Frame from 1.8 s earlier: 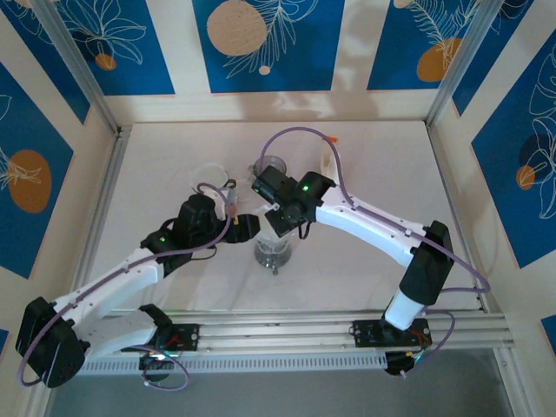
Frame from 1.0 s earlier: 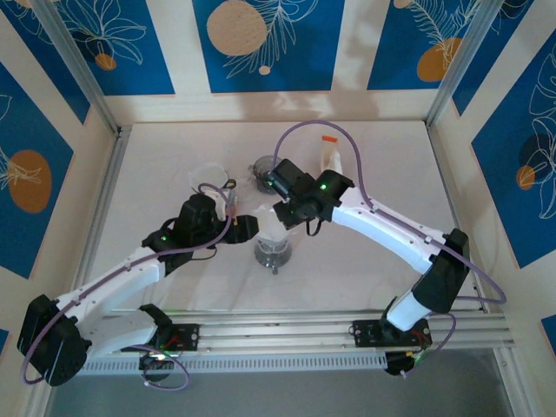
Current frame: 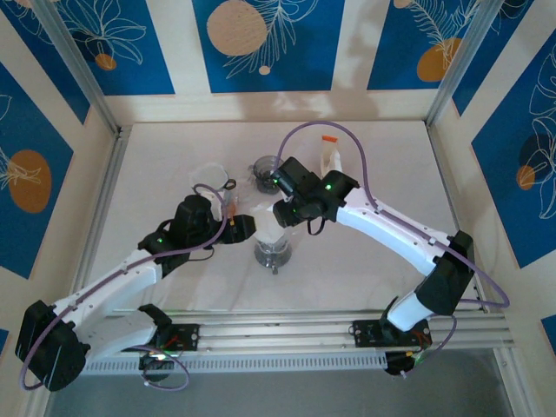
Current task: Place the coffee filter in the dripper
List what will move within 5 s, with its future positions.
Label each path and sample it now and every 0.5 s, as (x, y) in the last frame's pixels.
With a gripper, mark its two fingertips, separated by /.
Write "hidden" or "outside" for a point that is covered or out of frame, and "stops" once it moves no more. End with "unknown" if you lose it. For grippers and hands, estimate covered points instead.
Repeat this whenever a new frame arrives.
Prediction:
robot's right gripper: (283, 214)/(294, 208) (282, 208)/(293, 202) (286, 213)/(286, 213) (287, 216)/(287, 215) (285, 218)/(286, 218) (281, 220)/(288, 216) (281, 209)/(295, 202) (280, 211)/(295, 204) (283, 217)/(298, 211) (285, 221)/(296, 216) (284, 221)/(296, 217)

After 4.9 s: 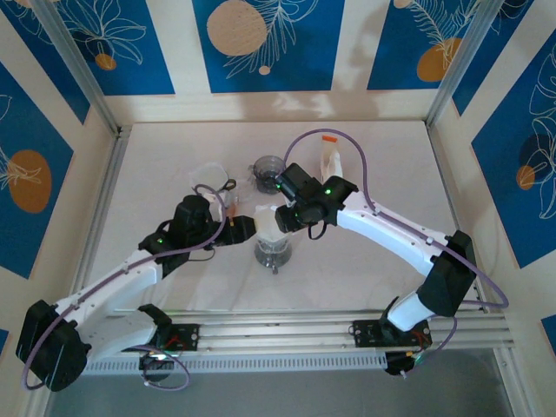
robot's left gripper: (245, 227)/(257, 225) (247, 228)/(257, 226) (247, 230)/(257, 228) (247, 231)/(257, 229) (247, 232)/(257, 230) (247, 232)/(257, 230) (247, 232)/(258, 230) (245, 233)/(260, 230) (237, 222)/(254, 220) (195, 220)/(220, 219) (195, 237)/(220, 233)
robot's right gripper: (284, 222)/(296, 217) (285, 221)/(296, 216) (281, 214)/(296, 208) (276, 210)/(291, 203) (277, 214)/(294, 206) (285, 230)/(302, 222) (287, 220)/(305, 213) (288, 216)/(307, 209) (295, 220)/(314, 213) (307, 259)/(324, 253) (312, 240)/(328, 239)

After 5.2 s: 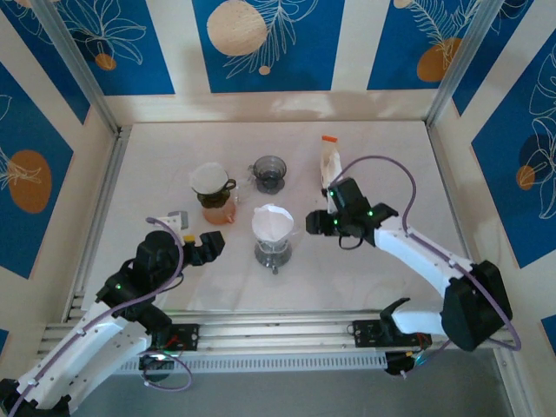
white paper coffee filter: (273, 222) (273, 222) (273, 222) (278, 215) (284, 209) (293, 203) (296, 199) (296, 196) (301, 188) (307, 182) (308, 179)
clear dripper: (274, 231) (274, 231) (274, 231) (279, 223) (285, 217) (294, 211) (296, 207) (296, 204) (301, 196) (306, 190) (308, 188)
grey glass carafe: (273, 252) (273, 252) (273, 252) (279, 244) (285, 237) (293, 231) (295, 228) (296, 226) (301, 219) (305, 213) (306, 211)
robot's left gripper: (195, 237)/(220, 233) (219, 249)/(237, 248) (241, 265)/(255, 265) (258, 259)/(270, 259) (268, 253)/(281, 252) (277, 247)/(289, 246) (278, 244)/(290, 243) (281, 234)/(291, 234) (286, 229)/(297, 229) (292, 217)/(303, 216) (282, 224)/(293, 224)
robot's right gripper: (310, 224)/(326, 224) (294, 185)/(308, 186) (297, 172)/(311, 173) (321, 151)/(336, 154) (324, 159)/(339, 162) (328, 159)/(343, 162) (329, 161)/(344, 163) (330, 160)/(344, 163) (331, 160)/(346, 163) (330, 164)/(345, 167) (327, 165)/(342, 168)

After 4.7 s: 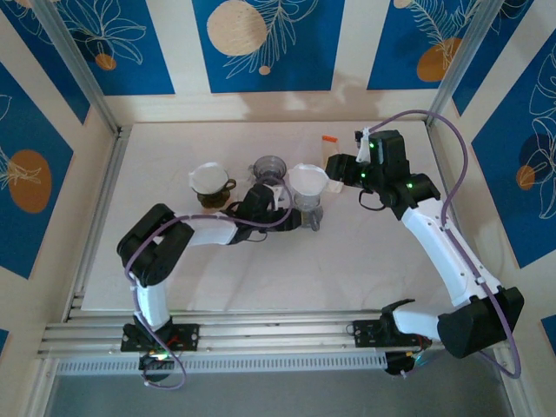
clear glass carafe: (241, 187) (241, 187) (241, 187) (241, 187) (241, 187) (240, 189) (240, 190) (246, 202) (256, 219) (269, 244) (277, 258)
robot's left gripper: (290, 219)/(301, 218) (274, 225)/(285, 225) (213, 222)/(239, 225) (181, 238)/(212, 239) (175, 240)/(206, 240) (175, 240)/(206, 240) (174, 240)/(205, 240) (173, 239)/(204, 239) (173, 239)/(204, 239) (175, 240)/(205, 240) (178, 239)/(209, 239)
robot's right gripper: (330, 164)/(345, 167) (315, 163)/(331, 164) (250, 174)/(264, 170) (240, 160)/(250, 159) (245, 168)/(254, 167) (246, 174)/(253, 173) (251, 175)/(251, 175) (256, 182)/(256, 181) (262, 200)/(262, 200) (276, 231)/(276, 231) (289, 243)/(289, 242)

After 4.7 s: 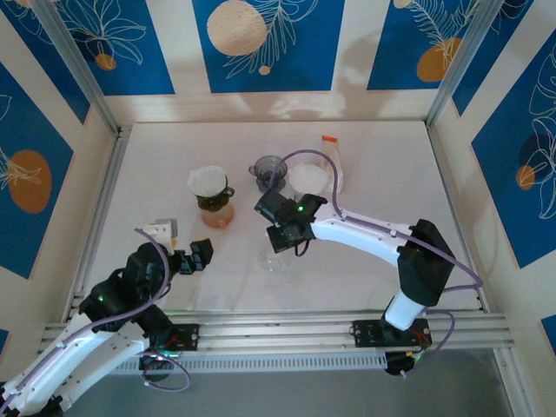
robot's left gripper: (177, 240)/(208, 239) (178, 239)/(209, 239) (181, 240)/(212, 239) (182, 239)/(213, 238) (206, 211)/(232, 213) (246, 151)/(263, 154) (252, 155)/(267, 159) (255, 156)/(268, 159) (257, 162)/(269, 165) (261, 165)/(264, 166) (264, 165)/(264, 165)
robot's right gripper: (284, 239)/(285, 239) (290, 245)/(291, 245) (288, 248)/(293, 247) (286, 248)/(289, 247) (290, 232)/(300, 231) (303, 237)/(313, 235) (311, 238)/(321, 236) (314, 239)/(323, 237) (319, 238)/(329, 237) (321, 238)/(330, 237) (324, 238)/(333, 237)

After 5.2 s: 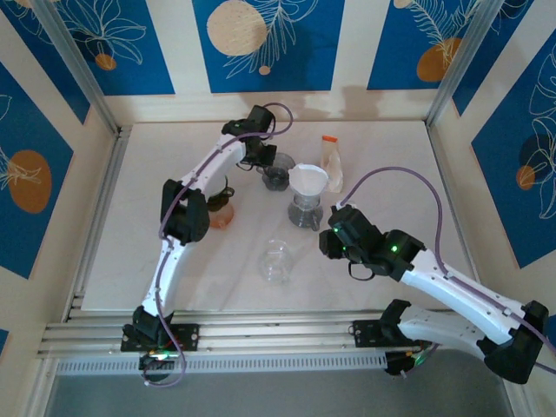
smoky grey dripper: (278, 171) (271, 146) (263, 139) (261, 184) (267, 225) (272, 236) (275, 243) stops
robot's left gripper: (266, 162)/(266, 162) (256, 140)/(256, 140) (243, 121)/(243, 121) (232, 176)/(232, 176) (254, 227)/(254, 227) (260, 230)/(260, 230) (259, 232)/(259, 232) (256, 234)/(261, 235) (248, 223)/(268, 227) (217, 196)/(246, 203) (198, 233)/(226, 234)
robot's right gripper: (325, 238)/(334, 237) (327, 237)/(336, 237) (329, 237)/(338, 236) (329, 236)/(338, 236) (331, 239)/(340, 238) (333, 239)/(342, 239) (334, 240)/(343, 239) (334, 240)/(344, 240) (332, 240)/(346, 239) (333, 234)/(350, 235) (343, 226)/(360, 229)

